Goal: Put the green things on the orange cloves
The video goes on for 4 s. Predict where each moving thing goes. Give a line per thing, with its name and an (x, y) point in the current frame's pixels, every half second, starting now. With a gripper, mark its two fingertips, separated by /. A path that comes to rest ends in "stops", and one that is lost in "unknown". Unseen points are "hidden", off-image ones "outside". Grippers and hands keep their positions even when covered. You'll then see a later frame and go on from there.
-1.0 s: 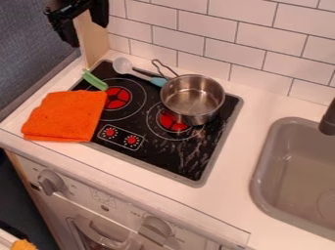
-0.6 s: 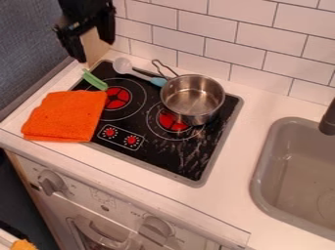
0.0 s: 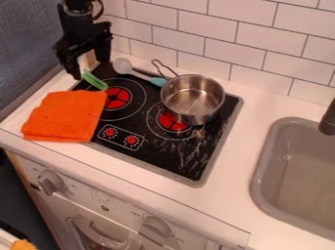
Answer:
green toy celery stick: (95, 80) (95, 80) (95, 79) (94, 78) (96, 66) (83, 60) (57, 85) (62, 94) (67, 104)
black robot gripper: (78, 78)/(105, 62) (76, 91)/(102, 77) (80, 86)/(100, 75) (85, 82)/(98, 74) (90, 68)/(98, 62) (76, 63)/(86, 56) (50, 88)/(61, 81) (51, 101)/(69, 90) (52, 115)/(78, 99)

